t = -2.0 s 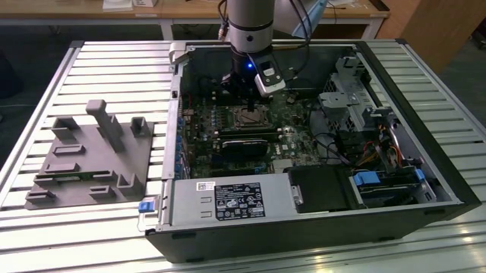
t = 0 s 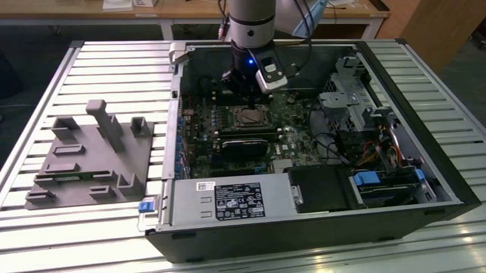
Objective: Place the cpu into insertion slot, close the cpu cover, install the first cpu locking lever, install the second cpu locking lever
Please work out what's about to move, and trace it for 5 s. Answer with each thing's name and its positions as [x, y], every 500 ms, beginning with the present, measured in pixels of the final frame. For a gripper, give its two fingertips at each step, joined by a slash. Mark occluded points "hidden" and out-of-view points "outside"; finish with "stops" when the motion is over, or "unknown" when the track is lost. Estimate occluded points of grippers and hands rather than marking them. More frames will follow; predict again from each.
gripper: [252, 112]/[252, 112] [253, 114]/[252, 114] [254, 117]/[253, 117] [254, 120]/[254, 120] [255, 122]/[255, 122] [255, 124]/[255, 124] [254, 126]/[253, 126] [249, 128]/[249, 128] [248, 129]/[247, 129] stops

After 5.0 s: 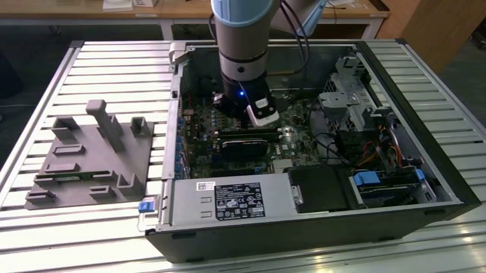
gripper: [245, 130]/[245, 130] [244, 130]/[243, 130] [243, 131]/[242, 131] [242, 132]/[242, 132] [241, 131]/[241, 131] [240, 132]/[240, 132] [238, 131]/[238, 131] [237, 131]/[237, 131] stops

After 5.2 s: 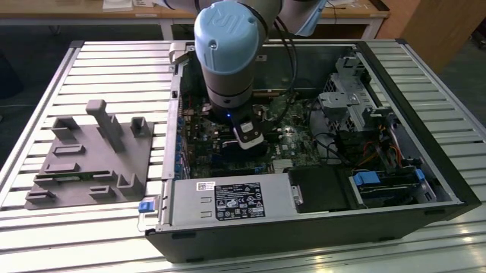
gripper: [234, 133]/[234, 133] [234, 133]/[234, 133] [234, 132]/[234, 132] [234, 128]/[234, 128] [234, 126]/[234, 126] [236, 130]/[235, 130] [240, 130]/[240, 130] [245, 127]/[244, 127] [247, 126]/[247, 126] [248, 124]/[248, 124] [249, 122]/[249, 122]

